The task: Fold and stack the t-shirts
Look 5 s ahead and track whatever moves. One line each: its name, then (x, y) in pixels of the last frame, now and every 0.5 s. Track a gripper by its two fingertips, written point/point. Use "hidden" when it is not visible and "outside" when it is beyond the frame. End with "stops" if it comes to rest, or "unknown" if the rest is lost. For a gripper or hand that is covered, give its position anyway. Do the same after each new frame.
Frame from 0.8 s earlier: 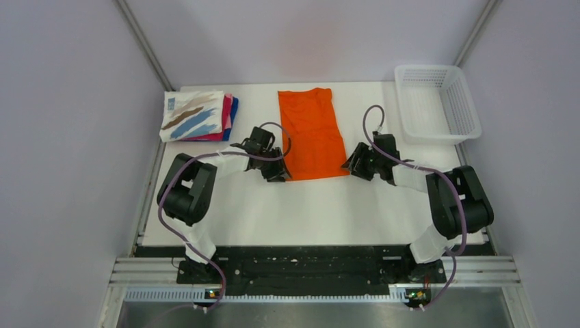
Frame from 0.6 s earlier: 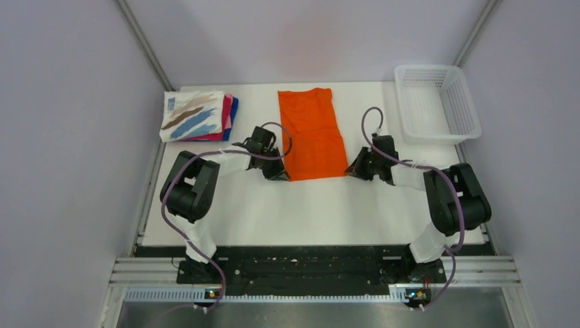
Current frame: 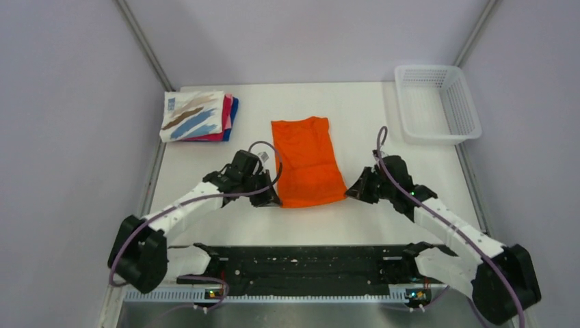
orange t-shirt: (307, 164) (306, 158) (307, 152) (306, 150) (305, 150) (305, 150) (306, 150) (277, 138) (248, 124) (229, 108) (220, 102)
robot's left gripper: (281, 203)/(281, 203) (277, 166)/(277, 166) (272, 138)/(272, 138) (269, 131)/(273, 128) (264, 145)/(280, 134) (271, 152)/(283, 145) (282, 148)/(282, 148) (256, 130)/(256, 130) (232, 100)/(232, 100) (218, 81)/(218, 81) (193, 76)/(193, 76)
robot's right gripper: (346, 193)/(346, 193) (340, 161)/(340, 161) (335, 130)/(336, 130) (327, 122)/(331, 124) (318, 121)/(334, 127) (306, 121)/(320, 125) (309, 129)/(324, 132) (337, 128)/(357, 131) (342, 133)/(364, 136) stops

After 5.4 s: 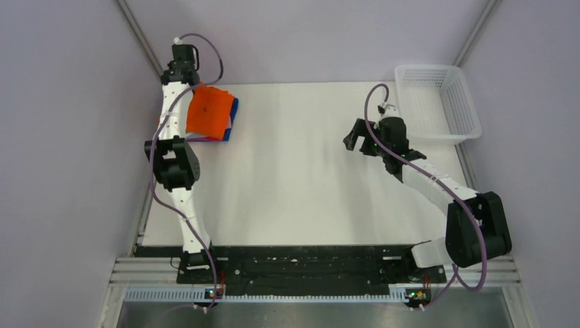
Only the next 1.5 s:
orange t-shirt: (207, 111) (200, 111) (194, 111) (193, 111)
robot's left gripper: (175, 93)/(175, 93) (158, 102)/(175, 100) (167, 102)/(192, 93) (231, 168)/(254, 163)
robot's right gripper: (344, 140)/(367, 143) (344, 143)/(367, 147) (350, 141)/(373, 147) (376, 165)/(398, 177)

